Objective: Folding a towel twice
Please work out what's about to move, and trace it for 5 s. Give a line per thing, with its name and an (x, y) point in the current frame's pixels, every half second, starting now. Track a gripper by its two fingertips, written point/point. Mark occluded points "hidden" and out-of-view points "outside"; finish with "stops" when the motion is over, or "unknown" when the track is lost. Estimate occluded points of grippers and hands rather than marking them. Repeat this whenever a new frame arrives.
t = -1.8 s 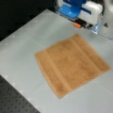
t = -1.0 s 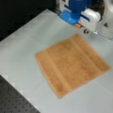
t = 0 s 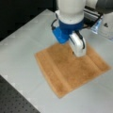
gripper: (67, 42)/(75, 54) (65, 56)/(71, 70) (62, 62)/(66, 77) (59, 72)/(62, 87) (55, 80)/(57, 96) (56, 83)/(56, 100) (58, 83)/(58, 100) (57, 83)/(56, 99) (58, 84)/(58, 100) (59, 85)/(59, 101) (59, 86)/(59, 102)

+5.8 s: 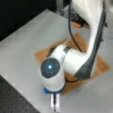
tan towel: (72, 65) (72, 64) (72, 63) (73, 62) (77, 61) (79, 59) (81, 58) (83, 57) (84, 57) (86, 56) (87, 56)
gripper: (58, 93)/(58, 95) (59, 89)/(59, 90) (58, 82)/(58, 83) (62, 83)/(61, 84) (79, 77)/(79, 78) (87, 63)/(87, 63) (95, 58)/(95, 58) (100, 59)/(100, 60) (104, 60)/(104, 60) (109, 58)/(109, 58) (111, 54)/(111, 55)

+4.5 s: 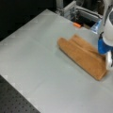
gripper: (109, 58)/(109, 58) (111, 54)/(111, 55) (109, 56)/(109, 57) (108, 54)/(108, 62) (111, 47)/(111, 59) (107, 45)/(107, 58) (98, 57)/(99, 71) (96, 66)/(98, 81) (99, 67)/(101, 82) (100, 68)/(102, 83) (96, 68)/(100, 83)

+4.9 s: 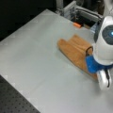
tan towel: (86, 57) (86, 57) (86, 57) (86, 57) (86, 57) (86, 57) (86, 58) (86, 58) (87, 58) (87, 58) (87, 55)
gripper: (97, 68)/(101, 83) (96, 69)/(100, 84) (97, 70)/(102, 85) (97, 71)/(102, 85) (97, 70)/(101, 84) (95, 71)/(99, 85) (95, 72)/(99, 84) (96, 75)/(97, 80) (97, 78)/(97, 79) (101, 74)/(101, 75) (101, 66)/(101, 67)

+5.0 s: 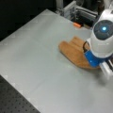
tan towel: (87, 55) (86, 52) (83, 50) (80, 48) (78, 47) (77, 47) (75, 46) (73, 47) (72, 47) (73, 48) (74, 49)
gripper: (101, 66)/(101, 67) (97, 57)/(98, 58) (88, 49)/(89, 49) (79, 47)/(80, 47) (75, 47)/(76, 47) (71, 47)/(72, 47) (66, 45)/(67, 45) (62, 48)/(63, 48) (62, 51)/(63, 51) (63, 51)/(64, 52) (59, 49)/(67, 54)

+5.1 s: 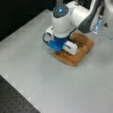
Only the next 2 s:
gripper: (59, 49)/(67, 54) (57, 45)/(67, 51) (57, 40)/(68, 46) (62, 38)/(73, 44) (70, 39)/(82, 45)

